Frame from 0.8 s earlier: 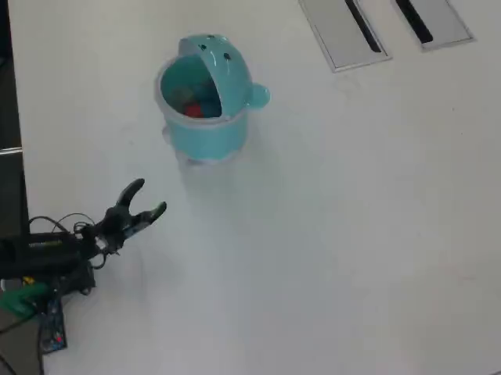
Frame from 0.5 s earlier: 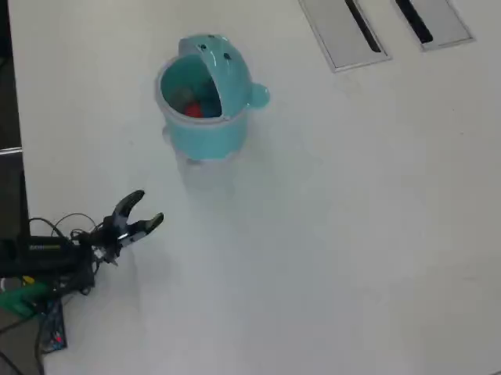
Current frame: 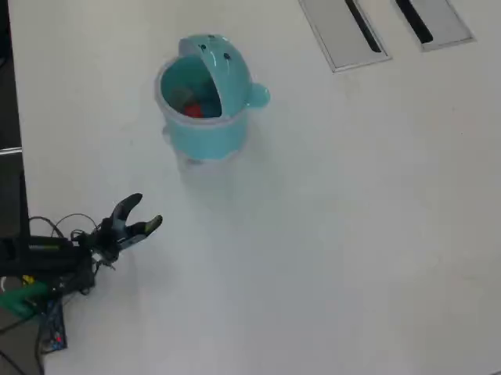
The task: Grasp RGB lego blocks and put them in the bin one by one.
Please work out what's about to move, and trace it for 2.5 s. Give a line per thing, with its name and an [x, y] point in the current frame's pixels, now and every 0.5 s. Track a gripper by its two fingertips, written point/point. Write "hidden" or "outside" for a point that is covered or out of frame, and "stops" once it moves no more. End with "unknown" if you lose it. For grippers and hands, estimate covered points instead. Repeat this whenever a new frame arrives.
gripper: [146, 197]/[157, 213] [159, 210]/[166, 227] [167, 225]/[163, 239] [165, 236]/[157, 248] [163, 241]/[153, 252] [163, 241]/[153, 252]

